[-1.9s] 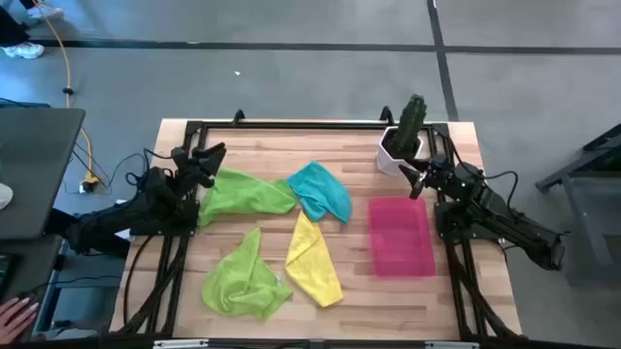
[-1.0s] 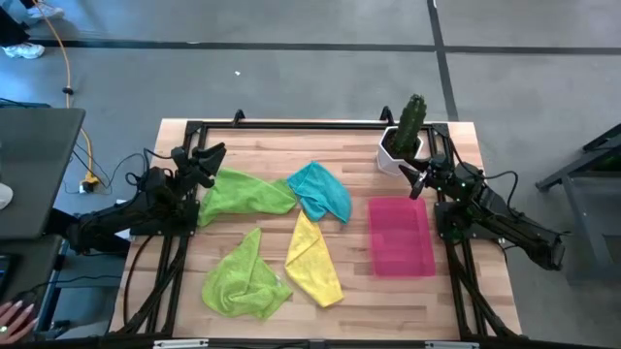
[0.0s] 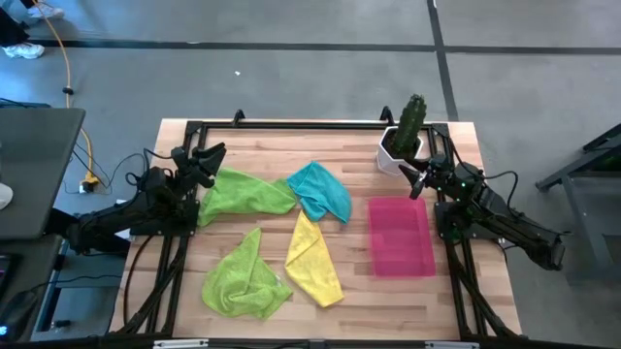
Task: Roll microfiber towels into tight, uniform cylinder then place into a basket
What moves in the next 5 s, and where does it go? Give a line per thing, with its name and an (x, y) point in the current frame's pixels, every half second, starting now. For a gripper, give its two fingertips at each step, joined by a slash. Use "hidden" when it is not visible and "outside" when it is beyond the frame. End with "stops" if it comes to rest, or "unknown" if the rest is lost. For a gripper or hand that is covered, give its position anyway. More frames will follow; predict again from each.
robot's left gripper: (226, 144)/(227, 149) (226, 144)/(227, 149) (226, 144)/(227, 149) (226, 144)/(227, 149) (226, 144)/(227, 149) (226, 144)/(227, 149) (222, 159)/(217, 169) (215, 155)/(212, 169) (245, 157)/(243, 173) (287, 199)/(285, 211) (275, 251)/(273, 262)
robot's right gripper: (398, 165)/(403, 159) (398, 165)/(403, 159) (398, 165)/(403, 159) (398, 165)/(403, 159) (398, 165)/(403, 159) (398, 165)/(403, 159) (398, 166)/(403, 159) (402, 156)/(406, 149) (413, 147)/(416, 140) (404, 149)/(406, 141) (374, 166)/(374, 156)

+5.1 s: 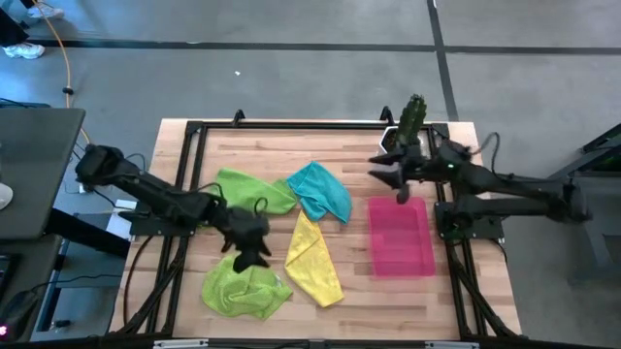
light green towel: (244, 281) (244, 281) (240, 267) (246, 221) (245, 182) (242, 171) stops
green towel: (244, 195) (244, 195) (244, 195) (244, 186) (241, 164) (238, 152) stops
blue towel: (320, 191) (320, 191) (320, 191) (320, 191) (320, 191) (320, 191) (320, 191) (320, 191) (315, 182) (303, 161) (297, 155)
robot's left gripper: (269, 259)/(267, 269) (242, 276)/(242, 288) (238, 260)/(236, 273) (241, 208)/(243, 220) (227, 176)/(234, 185) (238, 165)/(248, 171) (283, 172)/(292, 180) (317, 191)/(322, 201) (292, 175)/(300, 183) (278, 159)/(288, 163) (292, 159)/(300, 167)
robot's right gripper: (366, 172)/(366, 161) (341, 199)/(342, 188) (339, 204)/(339, 193) (339, 193)/(341, 183) (339, 193)/(341, 183) (336, 198)/(338, 188) (336, 201)/(338, 190) (348, 215)/(350, 205) (346, 214)/(348, 204) (346, 209)/(349, 199) (342, 208)/(345, 198)

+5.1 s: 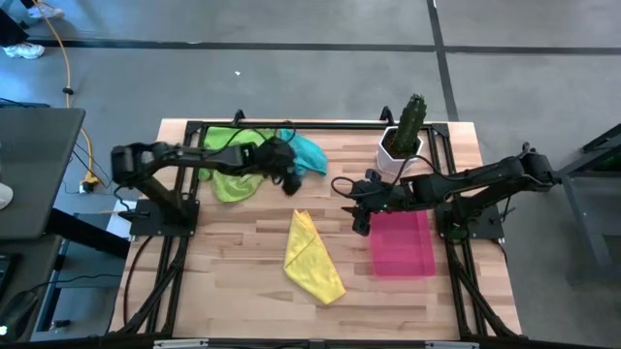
yellow towel: (312, 261) (312, 261) (312, 262) (312, 264) (311, 266) (311, 268) (311, 271) (312, 272) (317, 267) (310, 236) (306, 229)
robot's left gripper: (299, 170)/(304, 179) (309, 213)/(306, 225) (304, 226)/(300, 238) (303, 232)/(300, 242) (298, 235)/(297, 239) (301, 230)/(299, 240) (305, 231)/(303, 241) (300, 242)/(299, 244) (309, 240)/(309, 240) (295, 215)/(295, 215) (304, 197)/(304, 197)
robot's right gripper: (341, 208)/(344, 198) (339, 212)/(342, 201) (335, 220)/(337, 210) (333, 220)/(335, 209) (333, 219)/(335, 209) (333, 219)/(335, 209) (333, 219)/(335, 209) (333, 219)/(335, 209) (330, 219)/(331, 208) (317, 216)/(317, 204) (315, 218)/(314, 206)

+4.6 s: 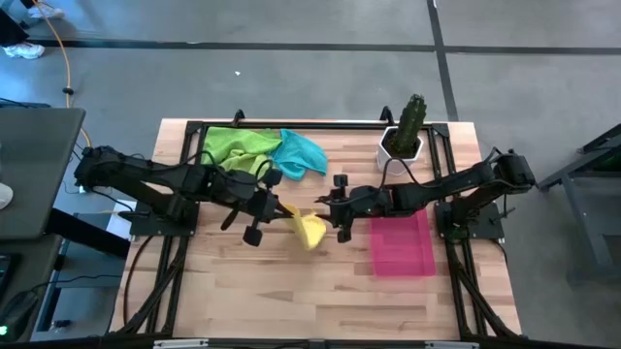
yellow towel: (308, 228) (306, 229) (304, 231) (300, 228) (307, 223) (313, 217) (320, 211) (324, 206) (325, 211) (331, 206) (332, 203)
robot's left gripper: (293, 216)/(293, 216) (304, 198)/(304, 198) (287, 229)/(287, 229) (296, 212)/(296, 212) (300, 203)/(300, 203) (300, 199)/(300, 199) (299, 198)/(299, 198) (303, 212)/(303, 212) (312, 218)/(312, 218) (311, 220)/(311, 225) (316, 205)/(317, 216)
robot's right gripper: (315, 215)/(314, 203) (316, 219)/(315, 206) (319, 216)/(318, 204) (316, 224)/(315, 212) (312, 223)/(313, 212) (314, 219)/(316, 211) (320, 207)/(320, 206) (337, 184)/(337, 184) (338, 183)/(338, 183) (340, 173)/(340, 173) (339, 174)/(339, 174)

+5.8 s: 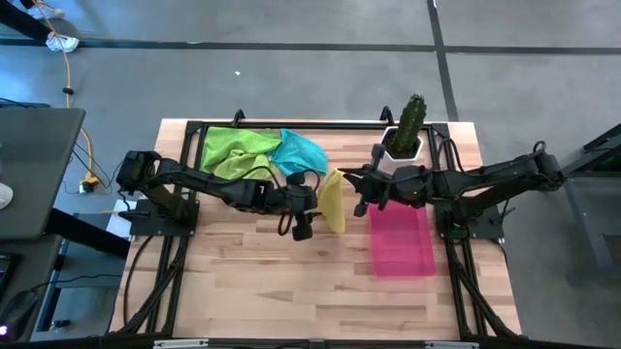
yellow towel: (331, 201) (331, 200) (331, 196) (316, 176) (310, 168) (308, 169) (306, 176) (304, 185) (303, 202) (301, 226) (299, 240)
robot's left gripper: (321, 201)/(322, 212) (322, 206)/(323, 216) (310, 203)/(310, 204) (282, 154)/(282, 154) (272, 137)/(272, 138) (270, 135)/(270, 135) (262, 122)/(262, 122) (270, 171)/(270, 171) (275, 244)/(275, 244) (271, 265)/(271, 265) (261, 245)/(261, 245)
robot's right gripper: (337, 170)/(337, 170) (336, 166)/(336, 166) (341, 160)/(341, 160) (339, 159)/(339, 159) (343, 138)/(343, 138) (336, 155)/(336, 155) (341, 144)/(341, 144) (343, 179)/(343, 179) (339, 236)/(339, 236) (337, 247)/(337, 247) (332, 229)/(332, 229)

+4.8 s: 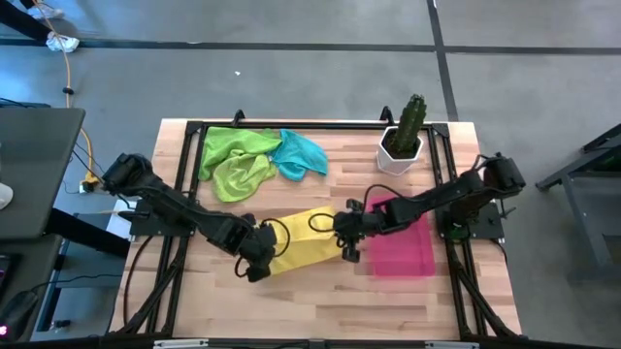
robot's left gripper: (263, 251)/(263, 251) (261, 239)/(261, 239) (262, 237)/(262, 237) (262, 237)/(262, 237) (263, 231)/(263, 231) (264, 233)/(264, 233) (261, 234)/(261, 234) (257, 224)/(259, 230) (261, 220)/(262, 228) (272, 233)/(274, 241) (264, 244)/(266, 251)
robot's right gripper: (333, 235)/(333, 235) (329, 222)/(329, 222) (328, 217)/(328, 217) (326, 217)/(327, 214) (328, 210)/(329, 203) (323, 218)/(325, 211) (323, 219)/(325, 213) (322, 219)/(324, 213) (317, 223)/(319, 216) (320, 219)/(322, 212) (321, 216)/(323, 210)

